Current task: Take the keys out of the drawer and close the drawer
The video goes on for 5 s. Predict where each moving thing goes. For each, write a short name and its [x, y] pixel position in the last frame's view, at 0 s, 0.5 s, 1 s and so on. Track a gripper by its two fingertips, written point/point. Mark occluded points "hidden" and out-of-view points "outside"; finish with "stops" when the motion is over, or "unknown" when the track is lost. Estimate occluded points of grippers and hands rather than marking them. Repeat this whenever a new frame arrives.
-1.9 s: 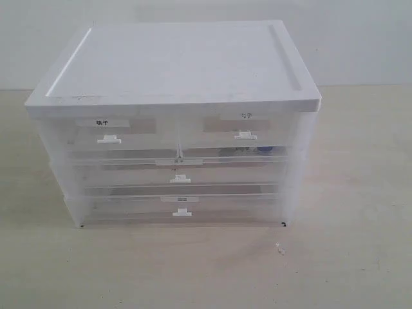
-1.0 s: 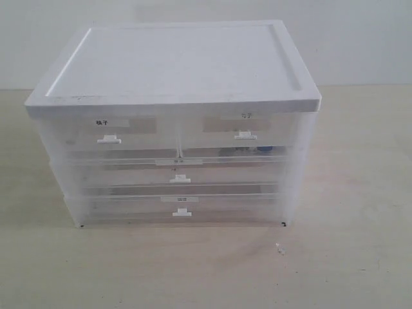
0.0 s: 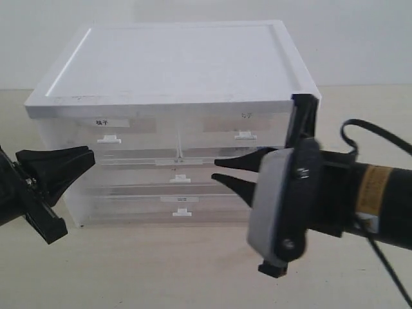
wide clear plastic drawer: [179, 154] [179, 154] [178, 154] [176, 152] [175, 164] [174, 179] [173, 197] [173, 201] [173, 201] [173, 201] [171, 212]
bunch of keys with blue fob: [246, 149] [246, 149] hidden hidden hidden [246, 171] [249, 184] [250, 186] [250, 186] hidden hidden
robot's left gripper: [95, 152]/[97, 155] [95, 152]/[97, 155] [96, 154]/[98, 156] [97, 154]/[99, 156] [98, 154]/[101, 156] [99, 150]/[102, 153] [101, 152]/[103, 155] [102, 153]/[104, 156] [104, 157]/[106, 159] stops
robot's right gripper: [216, 175]/[218, 167] [190, 197]/[188, 164] [184, 180]/[184, 177] [179, 182]/[179, 180] [179, 204]/[178, 203] [179, 227]/[179, 225] [190, 275]/[188, 263] [141, 294]/[149, 240] [210, 224]/[226, 187] [206, 242]/[209, 202] [202, 239]/[202, 234]

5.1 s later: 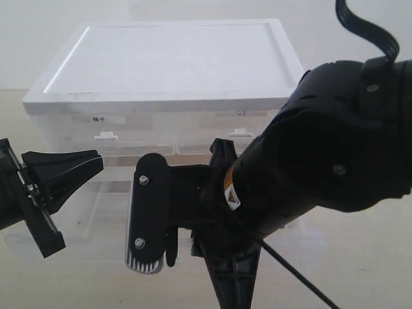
wide clear plastic drawer: [171, 215] [170, 221] [169, 223] [169, 223] [169, 223] [169, 224] [169, 223] [169, 223] [169, 223] [170, 220] [171, 214]
bunch of keys with blue fob: hidden hidden [250, 214] [250, 214] [250, 214] [245, 211] [240, 187] [226, 210] [209, 259] [194, 295] [182, 285]
robot's left gripper: [104, 157]/[106, 160] [104, 157]/[106, 159] [104, 157]/[106, 159] [106, 159]/[108, 162] [106, 160]/[108, 162] [106, 160]/[108, 162] [106, 160]/[108, 162] [107, 161]/[109, 164] [108, 164]/[110, 166] stops
robot's right gripper: [196, 251]/[195, 247] [204, 262]/[204, 257] [203, 274]/[203, 222] [248, 199]/[273, 166] [233, 226]/[258, 189] [239, 219]/[248, 202] [238, 196]/[241, 190] [228, 154]/[232, 146] [187, 294]/[187, 282] outside/[180, 308] [178, 278]/[179, 270]

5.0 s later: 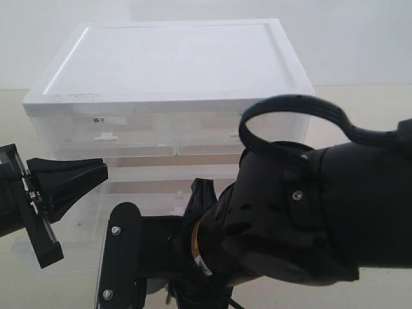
translucent white drawer cabinet: [173, 118] [173, 118] [173, 118] [173, 118] [173, 118] [173, 118] [173, 118] [206, 115] [213, 113] [211, 113] [210, 112]
wide clear plastic drawer: [171, 214] [173, 183] [176, 161] [176, 156] [176, 153] [176, 153] [176, 153] [210, 151] [217, 149] [215, 147] [214, 145]
bunch of keys with blue fob: [182, 285] hidden [190, 196] hidden [190, 183] [195, 119] [196, 100] [202, 100] [207, 102] [212, 104] [216, 106]
robot's left gripper: [110, 166]/[111, 168] [111, 174]/[113, 178] [111, 176]/[113, 180] [111, 176]/[113, 180] [109, 173]/[111, 177] [123, 183]/[124, 185] [121, 168]/[123, 170] [163, 222]/[164, 225] [149, 190]/[150, 193] [104, 163]/[107, 165] [116, 169]/[118, 172]
robot's right gripper: [178, 278]/[179, 270] [176, 239]/[177, 231] [178, 197]/[179, 190] [179, 184]/[180, 177] [183, 166]/[185, 160] [176, 120]/[180, 114] [189, 112]/[194, 105] [196, 116]/[200, 109] [206, 119]/[210, 112] [214, 122]/[219, 115] [215, 122]/[220, 115]

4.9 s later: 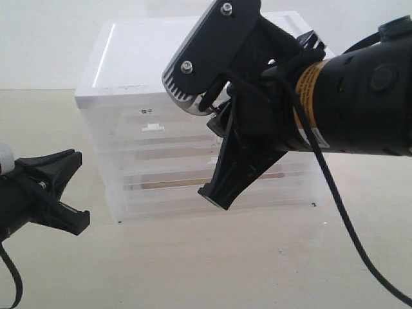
bunch of keys with blue fob: [216, 106] [216, 106] [217, 106] [221, 106] [225, 105] hidden hidden hidden [205, 226] stops
robot's left gripper: [82, 155]/[85, 156] [183, 236]/[184, 239] [159, 208]/[160, 210] [157, 189]/[158, 191] [156, 171]/[158, 174] [78, 117]/[81, 120] [75, 114]/[79, 117] [75, 114]/[79, 117] [52, 106]/[56, 108] [55, 61]/[58, 62] [73, 64]/[76, 64]
robot's right gripper: [215, 122]/[220, 115] [216, 122]/[220, 116] [215, 122]/[220, 116] [215, 122]/[220, 116] [223, 122]/[228, 115] [208, 221]/[209, 214] [209, 199]/[210, 193] [204, 201]/[207, 178] [175, 168]/[176, 164] [373, 26]/[374, 26] [392, 58]/[392, 58]

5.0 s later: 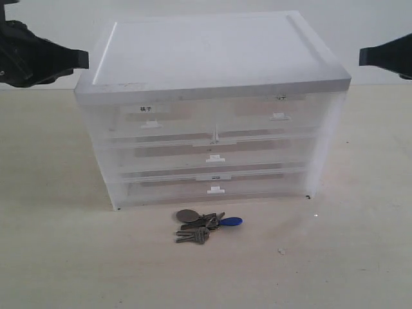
translucent white drawer cabinet: [210, 108] [210, 108] [208, 109] [203, 113] [201, 117] [205, 117] stops
wide clear plastic drawer: [212, 140] [212, 140] [210, 141] [205, 147] [203, 151] [207, 152] stops
robot's left gripper: [73, 64]/[76, 64] [93, 78]/[96, 78] [100, 88]/[103, 88] [77, 100]/[80, 100] [64, 82]/[67, 82] outside/[3, 11] outside outside outside outside outside
robot's right gripper: [392, 58]/[392, 58] [335, 62]/[336, 62] [330, 84]/[330, 83] [325, 98]/[325, 98] [340, 78]/[341, 78] outside outside outside outside outside outside

